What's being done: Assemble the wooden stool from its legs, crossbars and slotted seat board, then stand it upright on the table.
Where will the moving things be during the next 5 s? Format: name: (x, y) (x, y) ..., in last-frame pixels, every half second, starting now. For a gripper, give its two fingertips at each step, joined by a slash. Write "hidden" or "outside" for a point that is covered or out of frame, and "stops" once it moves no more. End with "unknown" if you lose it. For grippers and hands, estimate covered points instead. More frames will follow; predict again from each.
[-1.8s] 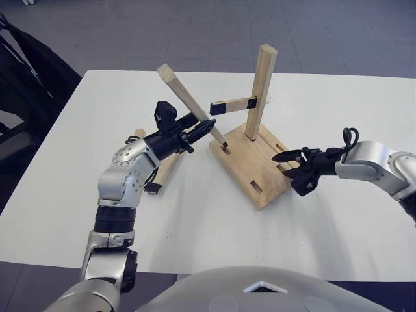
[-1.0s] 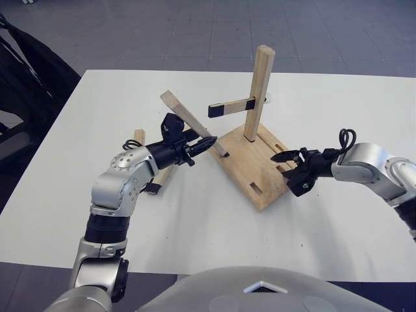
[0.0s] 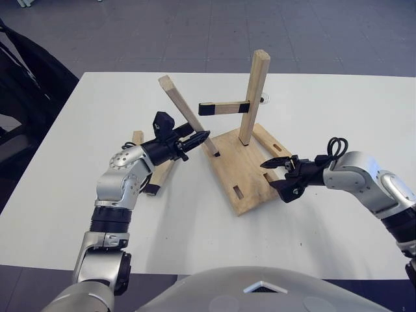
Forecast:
slotted wooden seat board: (242, 170) (243, 170) (244, 169) (247, 167) (251, 164) (252, 162) (252, 162) (254, 161) (253, 160) (253, 160) (252, 164)
wooden stool leg: (190, 116) (193, 114) (196, 112) (198, 112) (202, 111) (204, 111) (205, 111) stops
wooden stool leg: (254, 97) (255, 97) (256, 97) (257, 95) (258, 92) (260, 91) (261, 90) (264, 88) (263, 88) (264, 88) (267, 91)
wooden crossbar with two black ends: (224, 108) (225, 108) (226, 108) (228, 107) (231, 105) (234, 110) (235, 109) stops
left gripper: (198, 122)/(210, 132) (200, 122)/(212, 131) (202, 121)/(214, 129) (205, 121)/(217, 129) (208, 119)/(220, 128) (210, 119)/(222, 129) (211, 119)/(223, 129) (214, 117)/(226, 127) (211, 118)/(224, 129) stops
right gripper: (260, 166)/(268, 183) (261, 165)/(269, 183) (259, 157)/(268, 169) (245, 95)/(256, 74) (215, 46)/(220, 32) (216, 96)/(220, 90) (220, 18)/(225, 7) (226, 45)/(231, 39) outside (260, 100)/(262, 95) (252, 120)/(255, 118)

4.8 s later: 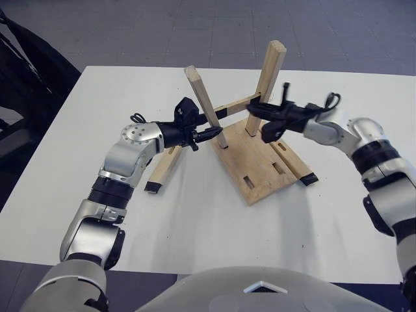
slotted wooden seat board: (252, 161) (251, 167) (249, 173) (245, 172) (241, 170) (237, 167) (233, 165) (229, 166) (229, 166) (231, 167) (234, 165)
wooden stool leg: (207, 107) (206, 111) (205, 114) (207, 109) (211, 102) (211, 96) (209, 93) stops
wooden stool leg: (266, 88) (269, 95) (272, 102) (274, 104) (277, 104) (278, 102) (275, 101) stops
wooden crossbar with two black ends: (237, 107) (238, 112) (239, 117) (241, 116) (243, 112) (243, 109) (241, 106) stops
left gripper: (211, 116)/(223, 129) (211, 120)/(222, 133) (211, 123)/(221, 138) (210, 136)/(219, 146) (210, 151)/(216, 155) outside outside (209, 5)/(218, 5) outside (175, 0)/(184, 0) (184, 45)/(192, 46)
right gripper: (246, 108)/(250, 104) (260, 139)/(263, 138) (273, 171)/(275, 173) (272, 174)/(274, 177) (268, 171)/(270, 174) (264, 162)/(266, 165) (258, 156)/(260, 159) (248, 159)/(250, 162) (245, 164)/(247, 166) (246, 164)/(248, 166) (251, 158)/(253, 161)

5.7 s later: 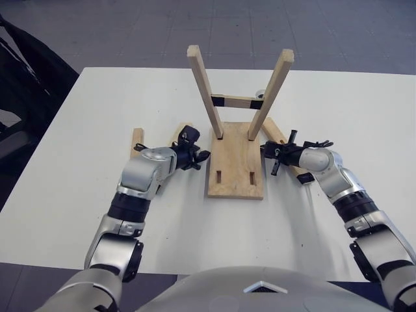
wooden crossbar with one black end: (136, 148) (136, 148) (136, 147) (135, 141) (134, 142) (117, 113) (141, 17) (217, 23) (235, 31) (266, 35) (301, 100)
left gripper: (205, 151)/(211, 153) (162, 156)/(171, 158) (127, 155)/(139, 158) (125, 142)/(139, 143) (128, 152)/(141, 152) (109, 128)/(124, 130) (123, 40)/(144, 51) (191, 39)/(211, 56) (193, 55)/(213, 73) (187, 80)/(206, 101) (175, 105)/(193, 119)
right gripper: (260, 147)/(261, 150) (274, 135)/(280, 133) (284, 126)/(294, 120) (278, 128)/(287, 122) (280, 125)/(290, 119) (291, 91)/(303, 89) (274, 11)/(291, 12) (238, 0)/(255, 0) (246, 1)/(261, 0) (272, 3)/(287, 1) (298, 85)/(307, 83)

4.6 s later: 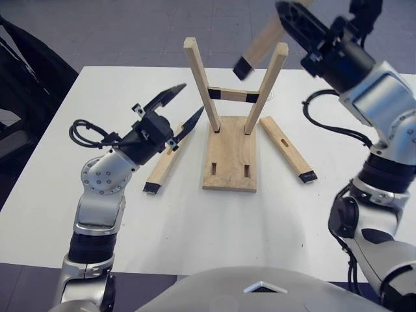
wooden crossbar with one black end: (272, 36) (308, 116) (298, 119) (296, 122) (300, 133) (304, 143) (304, 141) (304, 139) (305, 140) stops
wooden stool leg: (287, 150) (287, 150) (287, 150) (289, 150) (294, 157) (298, 166) stops
left gripper: (186, 84)/(204, 107) (173, 110)/(190, 122) (175, 112)/(192, 123) (175, 112)/(192, 123) (175, 111)/(192, 123) (174, 112)/(192, 124) (174, 114)/(192, 125) (174, 115)/(192, 126) (174, 116)/(192, 126) (174, 117)/(192, 127) (172, 119)/(191, 129)
right gripper: (277, 3)/(292, 1) (303, 106)/(311, 103) (294, 108)/(302, 106) (291, 113)/(298, 111) (294, 125)/(301, 123) (298, 123)/(306, 121) (297, 91)/(306, 88) (297, 67)/(307, 64) (299, 77)/(310, 75) (301, 88)/(314, 85) (312, 111)/(327, 108)

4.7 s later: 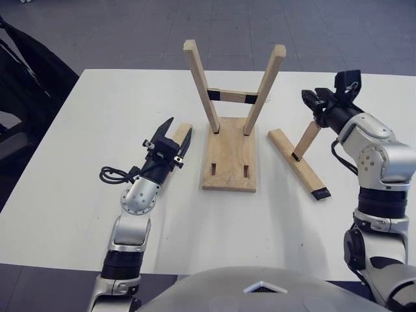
wooden crossbar with one black end: (307, 141) (307, 141) (307, 141) (314, 124) (344, 53) hidden hidden (198, 3) (197, 9) (196, 15) (193, 15)
wooden stool leg: (299, 164) (299, 164) (299, 164) (304, 150) (315, 83) (272, 40) (232, 31) (210, 35) (184, 43) (174, 46) (175, 48)
left gripper: (174, 117)/(192, 127) (172, 121)/(190, 131) (171, 123)/(189, 133) (172, 121)/(190, 131) (174, 106)/(191, 118) (184, 47)/(197, 66) (208, 52)/(216, 66) (208, 62)/(221, 70) (198, 35)/(207, 68) (200, 43)/(201, 74) (196, 42)/(197, 69)
right gripper: (302, 92)/(315, 89) (320, 125)/(335, 121) (328, 157)/(345, 152) (306, 170)/(324, 161) (315, 108)/(333, 103) (278, 59)/(293, 51) (254, 58)/(265, 42) (245, 70)/(253, 53) (238, 88)/(247, 70) (236, 96)/(244, 78) (236, 104)/(249, 82)

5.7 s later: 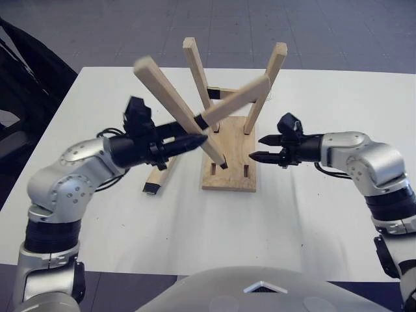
slotted wooden seat board: (231, 153) (231, 153) (233, 154) (237, 154) (239, 154) (241, 153) (245, 152) (243, 149) (235, 148) (229, 149) (226, 150)
wooden stool leg: (203, 86) (203, 86) (202, 88) (201, 91) (202, 91) (206, 90) (211, 89) (211, 85) (206, 83) (206, 79) (206, 77)
wooden stool leg: (265, 89) (265, 89) (264, 88) (263, 86) (264, 86) (267, 87) (272, 86) (272, 84) (266, 84) (266, 86) (266, 88)
wooden crossbar with two black ends: (233, 96) (233, 96) (232, 96) (232, 97) (233, 97) (237, 97) (241, 95) (241, 93) (235, 91) stops
wooden crossbar with one black end: (234, 102) (236, 126) (238, 133) (240, 136) (247, 141) (256, 147) (261, 149) (257, 146) (243, 142) (228, 143) (219, 144)
wooden stool leg: (181, 112) (191, 130) (196, 137) (199, 141) (207, 145) (217, 148) (222, 150) (218, 146) (204, 140) (189, 135) (179, 133)
left gripper: (207, 137)/(192, 122) (211, 152)/(197, 136) (214, 157)/(200, 141) (217, 159)/(203, 144) (223, 163)/(210, 146) (230, 166)/(219, 148) (234, 167)/(223, 149) (227, 168)/(217, 148) (204, 135)/(198, 121) (174, 51)/(169, 53) (155, 0)/(152, 12)
right gripper: (249, 155)/(258, 140) (246, 171)/(252, 154) (249, 171)/(252, 154) (254, 166)/(254, 150) (256, 165)/(256, 149) (258, 167)/(262, 150) (271, 167)/(282, 150) (277, 160)/(291, 148) (262, 162)/(274, 148) (253, 164)/(265, 150) (248, 166)/(259, 151)

